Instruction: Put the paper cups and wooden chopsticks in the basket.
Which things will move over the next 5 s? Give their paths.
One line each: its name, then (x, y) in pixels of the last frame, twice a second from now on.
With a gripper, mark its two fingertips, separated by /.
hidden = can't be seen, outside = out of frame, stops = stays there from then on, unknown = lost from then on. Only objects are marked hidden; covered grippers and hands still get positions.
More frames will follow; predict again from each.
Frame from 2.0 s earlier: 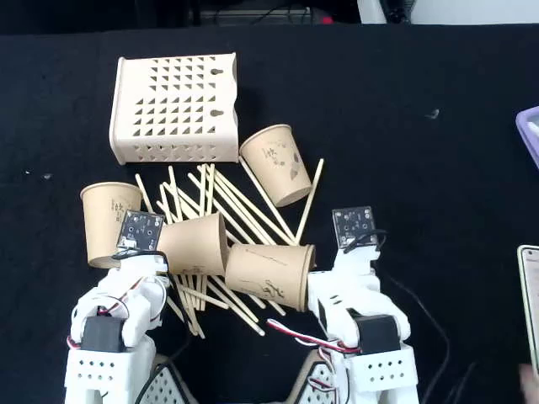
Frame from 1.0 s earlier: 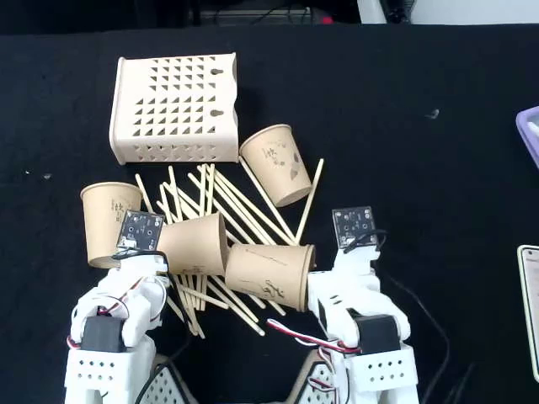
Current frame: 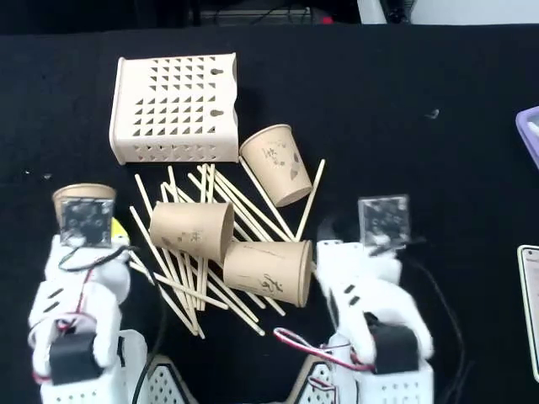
beige plastic basket: (175, 109) (175, 109) (175, 109) (168, 102) (163, 103) (161, 109) (164, 111) (172, 110) (183, 111) (195, 111) (195, 111)
brown paper cup: (275, 164) (275, 164) (275, 164) (275, 164) (275, 164) (275, 164) (275, 164) (277, 164) (283, 162) (288, 161) (288, 161)
brown paper cup: (86, 224) (36, 237) stops
brown paper cup: (193, 230) (191, 237) (184, 261) stops
left gripper: (74, 219)/(112, 217) (57, 151)/(112, 146) (67, 89)/(124, 85) (67, 91)/(121, 79) (66, 95)/(118, 82) (83, 102)/(116, 95) (102, 103)/(125, 99) (121, 99)/(141, 97) (138, 95)/(158, 94) (156, 91)/(175, 91) (128, 96)/(144, 98)
right gripper: (328, 218)/(371, 215) (380, 175)/(445, 166) (334, 135)/(391, 130) (306, 154)/(355, 146) (301, 158)/(348, 149) (298, 152)/(346, 142) (266, 149)/(311, 136) (235, 151)/(276, 134) (235, 153)/(276, 136) stops

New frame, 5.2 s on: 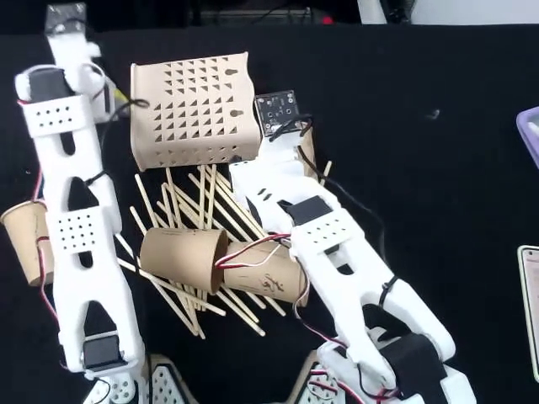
beige plastic basket: (195, 111) (195, 111) (195, 111) (179, 107) (117, 91) (120, 86) (120, 86) (120, 88) (130, 101) (157, 117) (173, 116)
left gripper: (116, 98)/(132, 101) (116, 100)/(132, 102) (131, 96)/(147, 97) (123, 108)/(139, 109) (99, 132)/(116, 132) (88, 118)/(104, 119) (44, 31)/(69, 29) (58, 37)/(77, 34) (86, 64)/(100, 60) (126, 73)/(138, 71) (153, 68)/(165, 67)
right gripper: (235, 155)/(276, 139) (235, 155)/(276, 139) (235, 155)/(276, 139) (235, 155)/(276, 139) (235, 155)/(276, 139) (235, 155)/(276, 139) (235, 155)/(276, 139) (235, 156)/(275, 139) (238, 149)/(269, 138) (232, 137)/(259, 131) (210, 127)/(251, 113)

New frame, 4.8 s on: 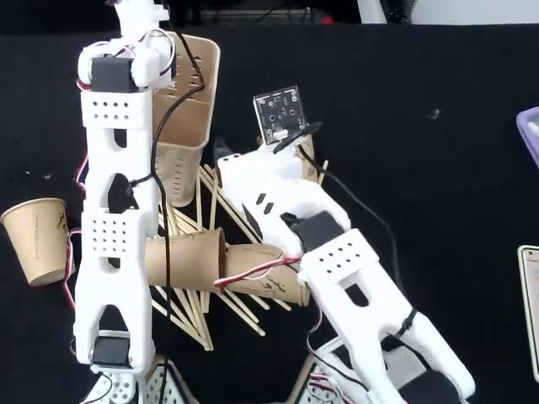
beige plastic basket: (175, 116) (170, 116) (166, 116) (162, 115) (159, 114) (159, 112) (165, 115) (167, 115) (178, 104) (190, 93) (209, 93)
left gripper: (157, 67)/(168, 67) (147, 69)/(160, 67) (140, 69)/(154, 67) (124, 59)/(148, 56) (106, 47)/(141, 43) (83, 37)/(129, 32) (103, 93)/(151, 88) (127, 123)/(174, 119) (143, 116)/(175, 113) (159, 108)/(176, 107) (173, 116)/(185, 117)
right gripper: (218, 136)/(258, 123) (197, 112)/(242, 99) (168, 124)/(211, 108) (173, 120)/(205, 108) (186, 113)/(205, 107) (200, 104)/(208, 104) (205, 98)/(212, 97) (206, 98)/(213, 97) (212, 107)/(219, 104) (218, 115)/(226, 111) (236, 103)/(244, 99)

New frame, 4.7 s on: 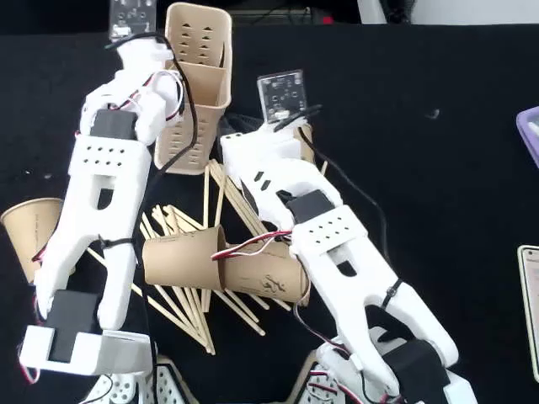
beige plastic basket: (195, 88) (219, 96) (237, 109) (242, 123) (241, 124) (241, 117) (242, 111) (241, 107) (239, 107) (228, 108) (215, 108)
left gripper: (165, 105)/(177, 105) (179, 124)/(191, 125) (192, 144)/(203, 146) (197, 160)/(208, 164) (184, 157)/(201, 159) (165, 140)/(194, 138) (145, 124)/(187, 118) (141, 115)/(189, 111) (158, 117)/(197, 117) (161, 108)/(181, 106) (151, 94)/(165, 92)
right gripper: (221, 118)/(228, 114) (247, 93)/(255, 90) (262, 77)/(269, 75) (264, 78)/(272, 76) (274, 83)/(281, 81) (282, 86)/(290, 84) (290, 89)/(299, 87) (295, 91)/(304, 88) (292, 91)/(302, 89) (281, 94)/(291, 90) (271, 100)/(281, 97)

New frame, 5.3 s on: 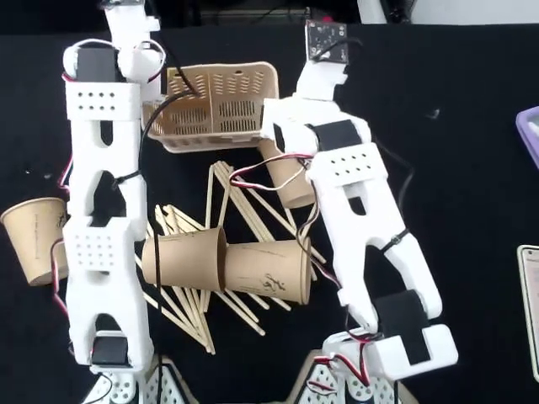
beige plastic basket: (211, 107) (205, 111) (199, 122) (198, 119) (198, 121) (199, 115) (199, 110) (199, 105) stops
left gripper: (148, 87)/(162, 86) (143, 79)/(159, 77) (141, 91)/(156, 89) (140, 92)/(154, 91) (140, 97)/(154, 95) (136, 88)/(150, 87) (132, 78)/(146, 76) (129, 69)/(143, 66) (139, 67)/(152, 65) (141, 67)/(155, 65) (129, 56)/(151, 54)
right gripper: (269, 104)/(280, 101) (264, 99)/(275, 96) (259, 100)/(269, 97) (256, 97)/(266, 93) (257, 102)/(267, 99) (256, 93)/(266, 90) (276, 90)/(294, 86) (303, 88)/(328, 83) (303, 140)/(326, 128) (303, 157)/(334, 145) (307, 136)/(346, 137)

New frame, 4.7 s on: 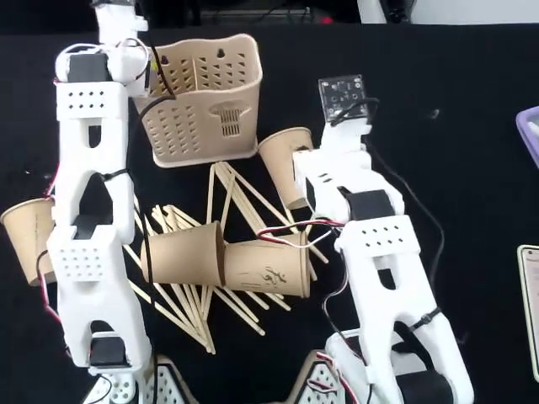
brown paper cup: (291, 167) (291, 167) (291, 167) (294, 178) (302, 201) (316, 207) (328, 162) (282, 114) (235, 67) (215, 59) (224, 81)
left gripper: (139, 67)/(157, 65) (123, 49)/(146, 46) (97, 53)/(116, 52) (70, 77)/(77, 77) (66, 78)/(72, 78) (66, 78)/(72, 78) (69, 88)/(76, 88) (84, 134)/(94, 137) (100, 181)/(112, 186) (104, 199)/(118, 204) (106, 201)/(119, 206)
right gripper: (303, 148)/(342, 143) (310, 128)/(349, 133) (309, 115)/(345, 126) (302, 135)/(326, 142) (310, 173)/(324, 171) (329, 179)/(340, 174) (340, 144)/(352, 138) (297, 97)/(308, 90) (254, 50)/(264, 43) (233, 40)/(243, 35) (236, 21)/(273, 15)

